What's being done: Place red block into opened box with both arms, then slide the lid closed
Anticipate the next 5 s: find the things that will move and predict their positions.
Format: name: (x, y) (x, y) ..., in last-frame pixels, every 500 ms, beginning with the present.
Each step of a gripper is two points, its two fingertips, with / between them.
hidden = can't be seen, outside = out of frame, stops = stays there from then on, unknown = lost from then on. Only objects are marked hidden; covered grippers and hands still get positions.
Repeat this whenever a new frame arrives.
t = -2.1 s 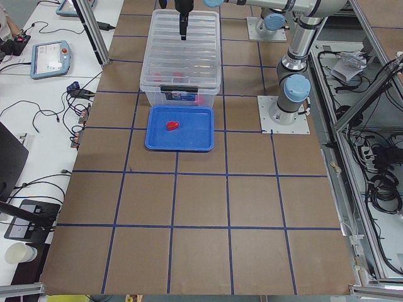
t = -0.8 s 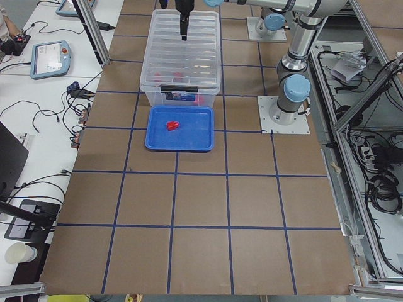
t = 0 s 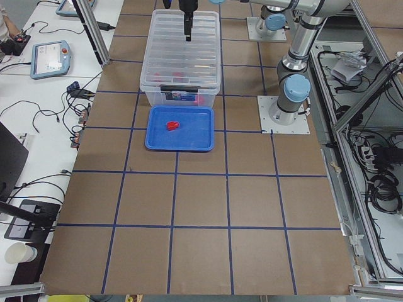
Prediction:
clear plastic box lid: (182, 49) (182, 49) (182, 49) (182, 49) (182, 46) (182, 43) (183, 40) (183, 36) (184, 32) (184, 28) (184, 27)
robot's left gripper: (189, 42)/(190, 29) (189, 41)/(190, 28) (188, 44)/(190, 31) (188, 43)/(189, 31) (187, 43)/(188, 30) (184, 54)/(184, 40) (173, 89)/(177, 74) (168, 116)/(173, 101) (170, 127)/(172, 111) (174, 132)/(174, 117) (174, 135)/(173, 122)
robot's right gripper: (190, 4)/outside (187, 10)/(189, 2) (186, 13)/(187, 4) (185, 13)/(186, 4) (185, 14)/(186, 6) (184, 13)/(185, 5) (184, 9)/(185, 1) (185, 6)/outside (186, 2)/outside outside outside

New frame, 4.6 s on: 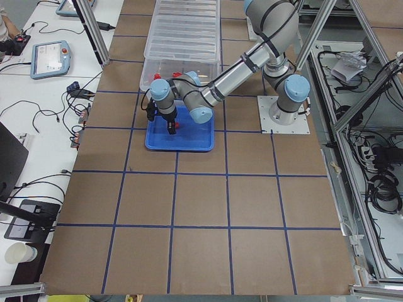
red block: (173, 126) (169, 122) (165, 118) (161, 114) (166, 101) (170, 89) (175, 76) (178, 81) (180, 84) hidden hidden
robot's left gripper: (175, 133)/(174, 119) (174, 135)/(173, 122) (171, 131)/(171, 125) (161, 119)/(162, 113) (157, 77)/(158, 72) (166, 72)/(167, 67) (174, 78)/(174, 73) (176, 84)/(176, 80) (180, 90)/(180, 85) (179, 91)/(178, 82) (174, 76)/(174, 63)

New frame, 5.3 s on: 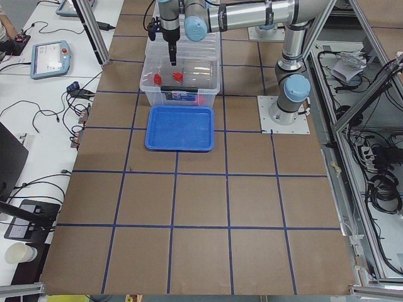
clear plastic box lid: (184, 27) (184, 27) (184, 27) (184, 27) (184, 27) (184, 27) (184, 27) (184, 30) (184, 33) (184, 36) (183, 42)
robot's left gripper: (174, 66)/(174, 53) (178, 54)/(177, 41) (188, 45)/(188, 32) (190, 38)/(189, 26) (190, 39)/(190, 26) (191, 37)/(190, 25) (191, 40)/(190, 27) (186, 45)/(186, 32) stops
robot's right gripper: outside outside outside outside outside outside outside outside outside (185, 2)/outside (185, 7)/outside

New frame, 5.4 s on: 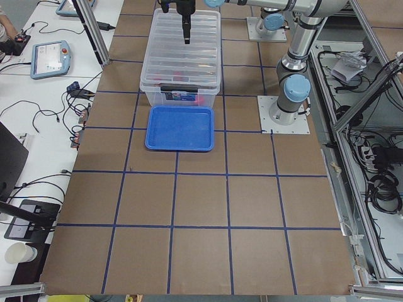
robot's right gripper: (185, 10)/(187, 2) (183, 4)/outside outside outside outside stops

